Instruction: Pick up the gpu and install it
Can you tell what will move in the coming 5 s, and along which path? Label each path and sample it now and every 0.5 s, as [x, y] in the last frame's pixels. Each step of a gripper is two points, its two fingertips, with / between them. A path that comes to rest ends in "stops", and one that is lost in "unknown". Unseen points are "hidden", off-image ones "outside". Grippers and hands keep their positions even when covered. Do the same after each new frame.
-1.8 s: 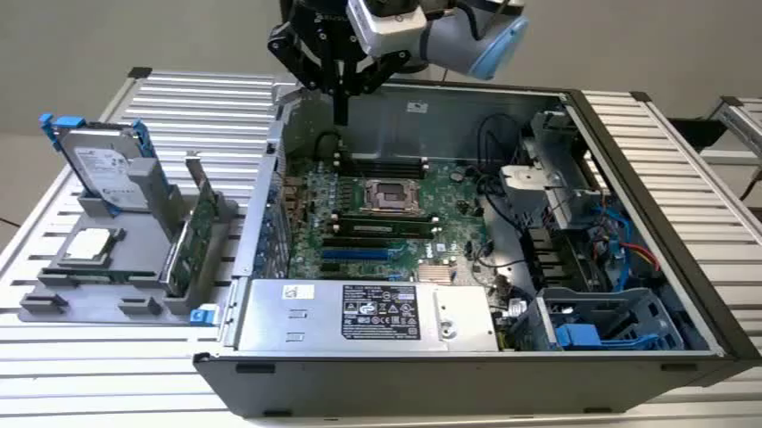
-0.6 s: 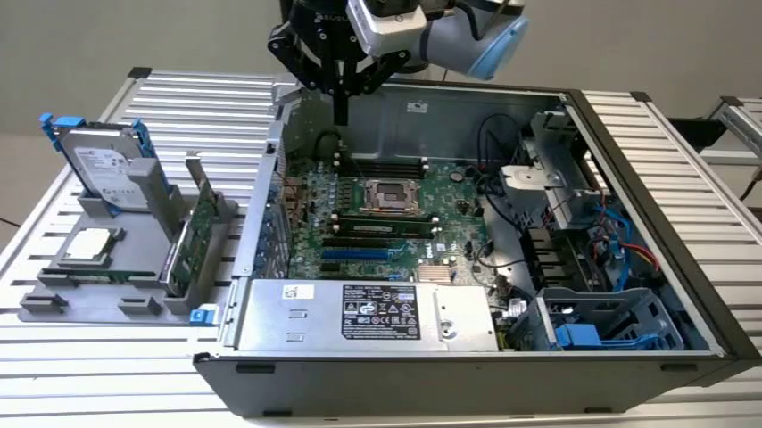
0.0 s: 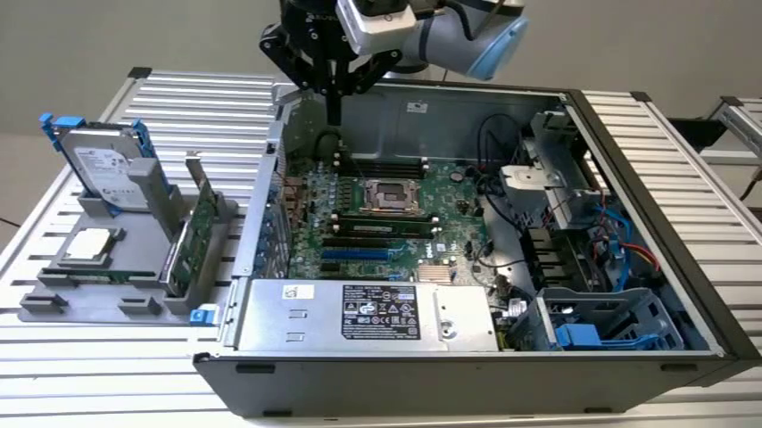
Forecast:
gripper: [335, 123]/[335, 123] [328, 123]/[328, 123] [322, 123]/[322, 123] [317, 123]/[317, 123] [310, 122]/[310, 122] [303, 122]/[303, 122] [297, 122]/[297, 122] [291, 122]/[291, 122] [285, 122]/[285, 122] [277, 121]/[277, 121] [267, 121]/[267, 121]

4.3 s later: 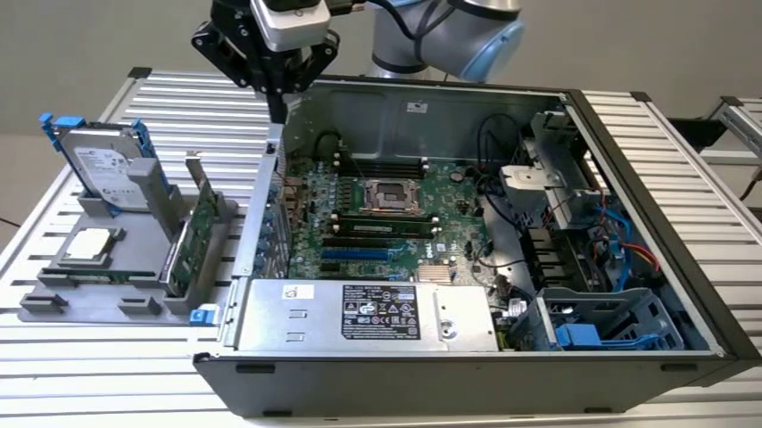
gripper: [281, 121]/[281, 121] [271, 121]/[271, 121] [262, 121]/[262, 121] [253, 121]/[253, 121] [244, 120]/[244, 120] [236, 120]/[236, 120] [228, 120]/[228, 120] [220, 120]/[220, 120] [212, 120]/[212, 120] [205, 119]/[205, 119] [198, 119]/[198, 119]

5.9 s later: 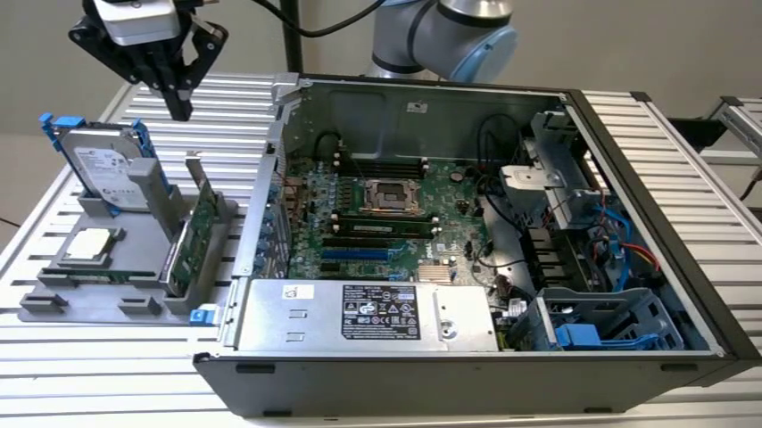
gripper: [184, 119]/[184, 119] [175, 118]/[175, 118] [167, 118]/[167, 118] [158, 118]/[158, 118] [150, 118]/[150, 118] [145, 118]/[145, 118] [145, 118]/[145, 118] [144, 119]/[144, 119] [142, 123]/[142, 123] [140, 126]/[140, 126] [138, 130]/[138, 130]

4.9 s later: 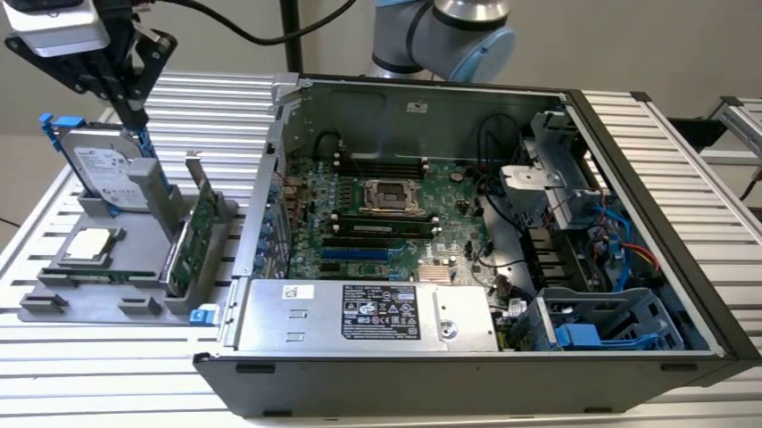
gripper: [139, 129]/[139, 129] [136, 133]/[136, 133] [134, 137]/[134, 137] [132, 142]/[132, 142] [131, 146]/[131, 146] [130, 151]/[130, 151] [130, 156]/[130, 156] stops

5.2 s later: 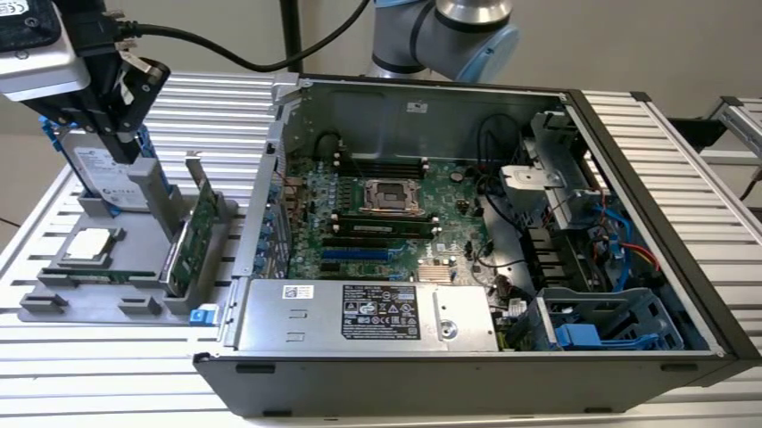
gripper: [159, 155]/[90, 151] [171, 153]/[74, 147] [171, 153]/[74, 148] [171, 153]/[74, 148] [172, 156]/[76, 151] [175, 161]/[80, 156] [177, 164]/[83, 159] [179, 167]/[86, 162] stops

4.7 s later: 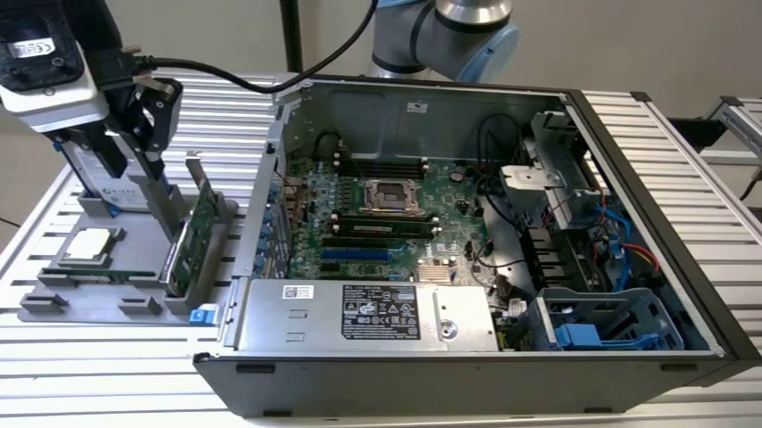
gripper: [180, 170]/[87, 165] [181, 172]/[89, 167] [182, 174]/[90, 169] [183, 176]/[92, 171] [184, 179]/[93, 174] [185, 181]/[96, 177] [187, 184]/[98, 180] [189, 187]/[101, 183] [192, 190]/[104, 185] stops

